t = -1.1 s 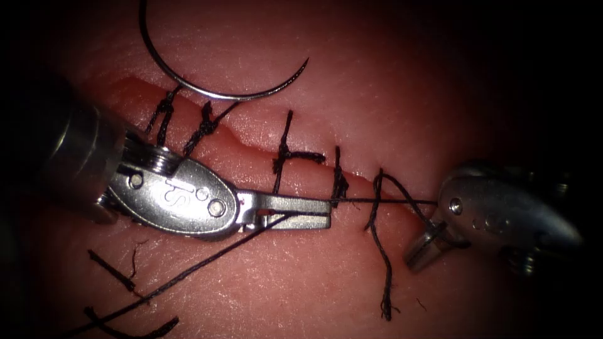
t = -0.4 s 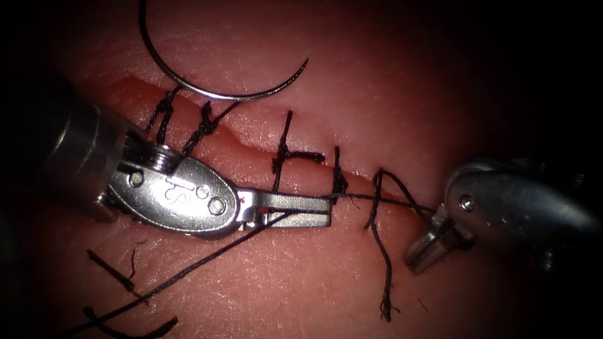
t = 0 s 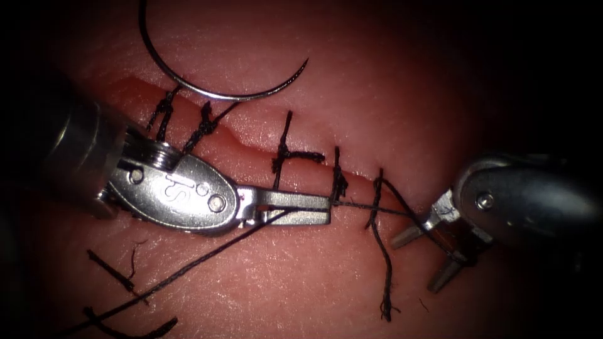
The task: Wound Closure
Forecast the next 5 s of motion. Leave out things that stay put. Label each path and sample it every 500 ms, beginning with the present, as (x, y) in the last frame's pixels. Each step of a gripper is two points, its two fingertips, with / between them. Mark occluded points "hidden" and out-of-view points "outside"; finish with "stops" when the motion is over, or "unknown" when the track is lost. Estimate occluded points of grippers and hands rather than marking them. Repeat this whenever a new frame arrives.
black suture thread: (325, 209) (330, 199) (328, 197) (327, 202) (325, 207) (325, 211) (336, 213) (353, 213) (371, 213) (378, 220) (379, 232)
left gripper: (330, 202)/(329, 218) (333, 190)/(332, 204) (333, 188)/(332, 203) (332, 194)/(331, 209) (329, 200)/(328, 214) (323, 208)/(322, 222) outside outside outside outside outside
right gripper: (392, 244)/(432, 290) (369, 259)/(425, 319) (340, 284)/(392, 335) (356, 284)/(385, 315) (371, 290)/(379, 302) (372, 277)/(380, 290) (377, 246)/(384, 258) (384, 208)/(390, 218) (391, 170)/(397, 179) (396, 150)/(401, 160) (394, 146)/(400, 158)

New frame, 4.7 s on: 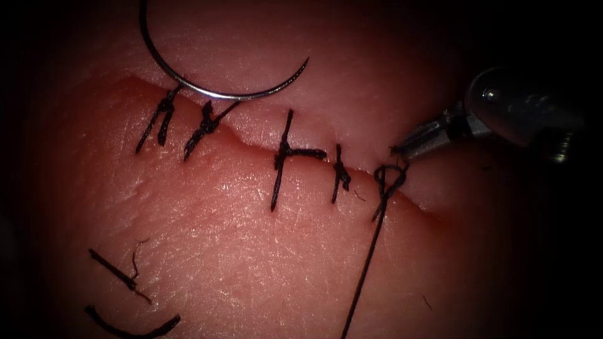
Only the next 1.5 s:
right gripper: (397, 147)/(402, 158) (393, 146)/(399, 158) (387, 137)/(392, 149) (381, 129)/(386, 140)

